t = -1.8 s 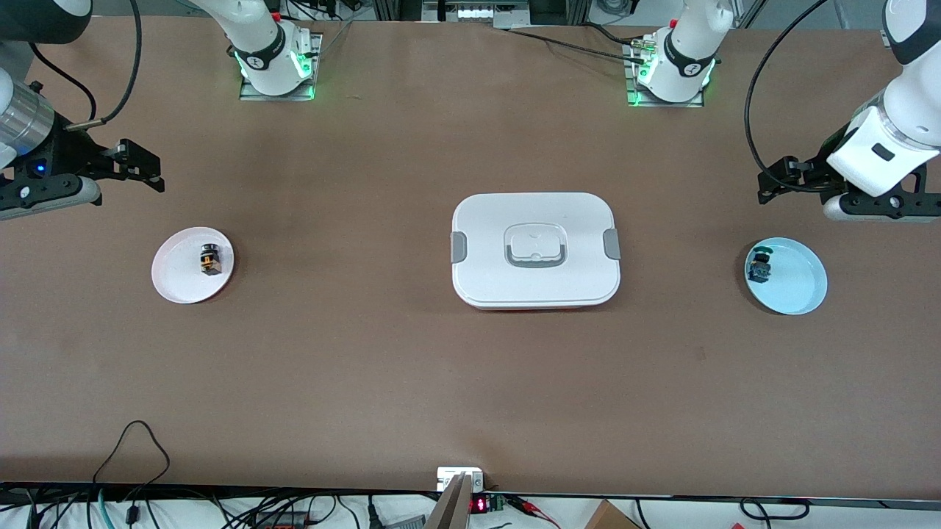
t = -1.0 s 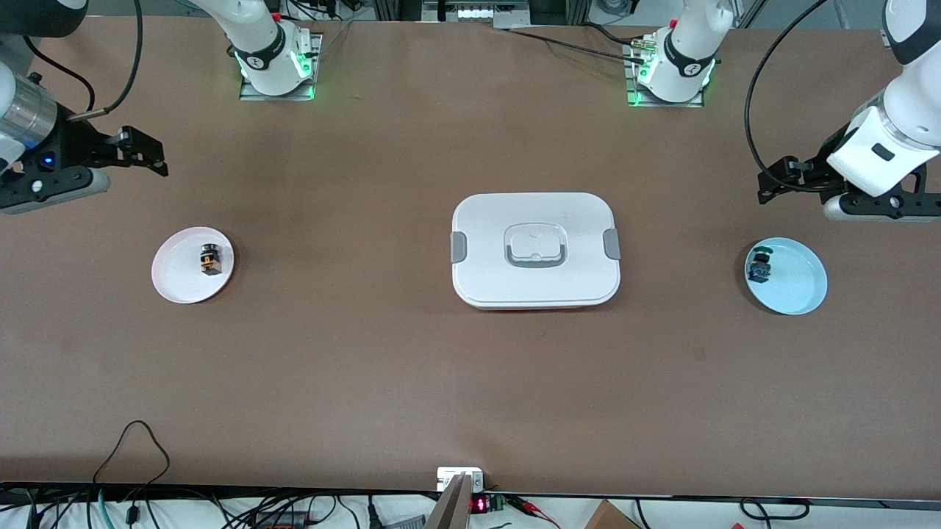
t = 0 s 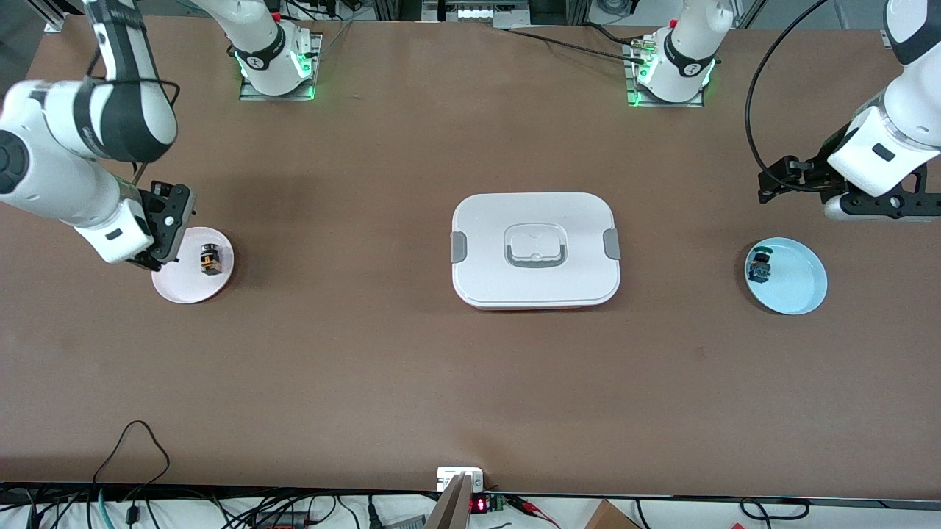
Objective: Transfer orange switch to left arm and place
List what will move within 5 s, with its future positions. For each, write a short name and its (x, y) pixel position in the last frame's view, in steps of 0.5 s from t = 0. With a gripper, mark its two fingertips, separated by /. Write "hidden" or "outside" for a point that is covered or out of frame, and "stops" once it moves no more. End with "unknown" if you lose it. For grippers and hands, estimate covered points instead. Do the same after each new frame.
orange and black switch: (210, 259) (210, 259) (210, 259) (210, 259) (210, 259) (210, 259) (210, 259) (211, 259) (228, 253) (271, 236) (338, 213)
robot's right gripper: (173, 258)/(189, 215) (196, 267)/(196, 229) (207, 275)/(199, 240) (205, 275)/(198, 240) (206, 275)/(198, 240) (210, 277)/(202, 242) (212, 276)/(205, 243) (213, 273)/(207, 247) (217, 274)/(212, 247) (243, 266)/(235, 236) (347, 229)/(340, 195)

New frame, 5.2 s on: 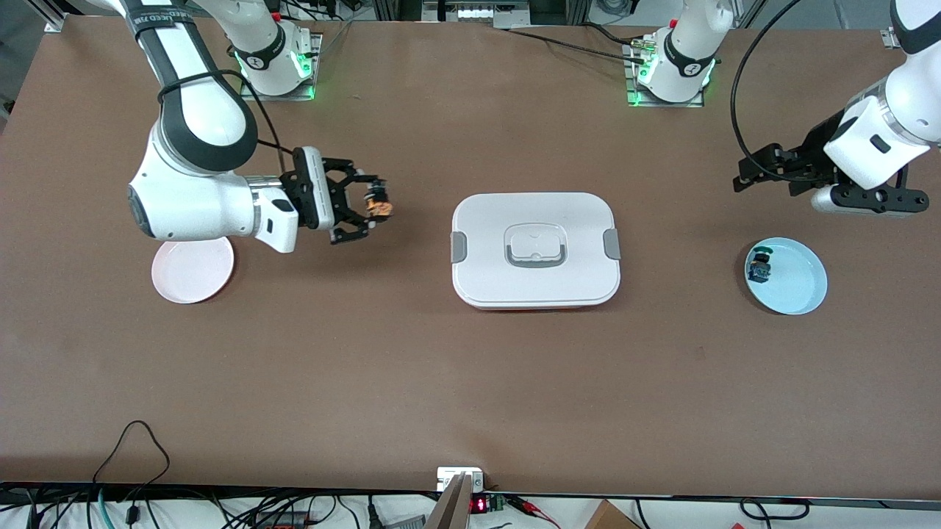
orange and black switch: (378, 200) (455, 174) (520, 153) (519, 160) (518, 165) (518, 165) (519, 166) (520, 166) (542, 164) (575, 162) (607, 160)
robot's left gripper: (736, 186)/(787, 191) (671, 145)/(708, 157) (599, 152)/(611, 159) (563, 180)/(565, 180) (522, 170)/(528, 177) (525, 170)/(530, 179) (521, 168)/(524, 174) (519, 166)/(522, 170) (518, 167)/(520, 171) (539, 144)/(546, 152) (595, 140)/(605, 153)
robot's right gripper: (383, 217)/(376, 181) (463, 196)/(459, 153) (523, 175)/(524, 128) (520, 189)/(522, 143) (521, 188)/(523, 142) (521, 189)/(523, 143) (523, 190)/(525, 145) (523, 190)/(525, 145) (511, 203)/(515, 144) (412, 233)/(411, 173) (292, 227)/(284, 170)

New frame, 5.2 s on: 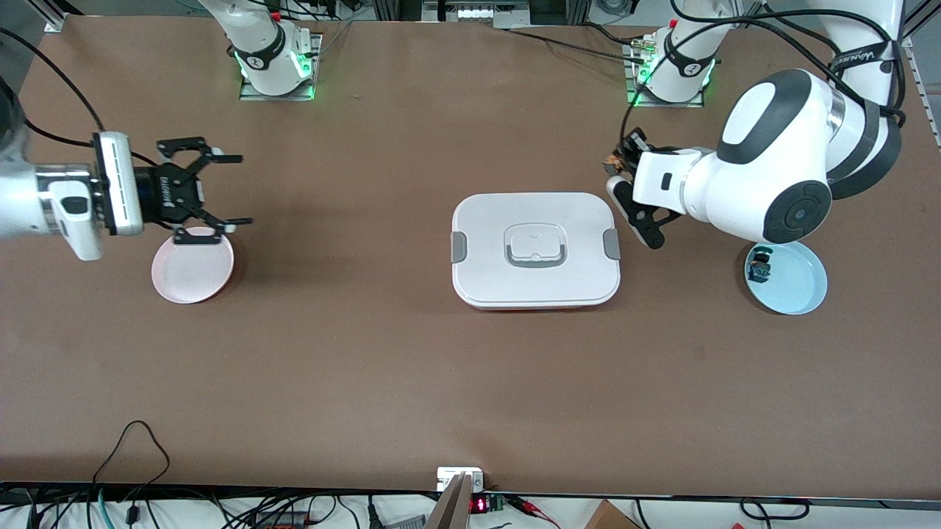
orange and black switch: (619, 159) hidden hidden hidden hidden hidden (793, 282) stops
robot's left gripper: (618, 151)/(627, 165) (680, 204)/(689, 219) (728, 261)/(732, 277) (788, 290)/(789, 306) (791, 284)/(793, 298) (795, 275)/(796, 289) (791, 271)/(792, 284) (794, 264)/(798, 294) (804, 246)/(810, 290) (759, 218)/(786, 260) (712, 206)/(755, 242)
robot's right gripper: (253, 219)/(244, 162) (133, 211)/(143, 157) (90, 186)/(135, 146) (108, 185)/(166, 167) (130, 207)/(185, 195) (121, 197)/(178, 186) (119, 196)/(176, 186) (116, 199)/(174, 189) (110, 200)/(169, 191) stops

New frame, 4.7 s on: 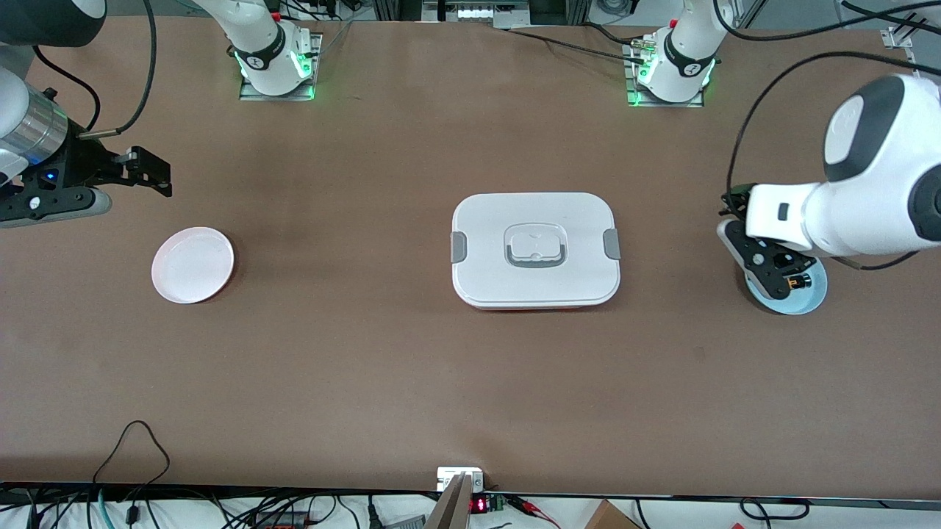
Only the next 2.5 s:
robot's left gripper: (726, 213)/(757, 255) (722, 211)/(775, 237) (751, 240)/(810, 246) (753, 201)/(812, 206) stops

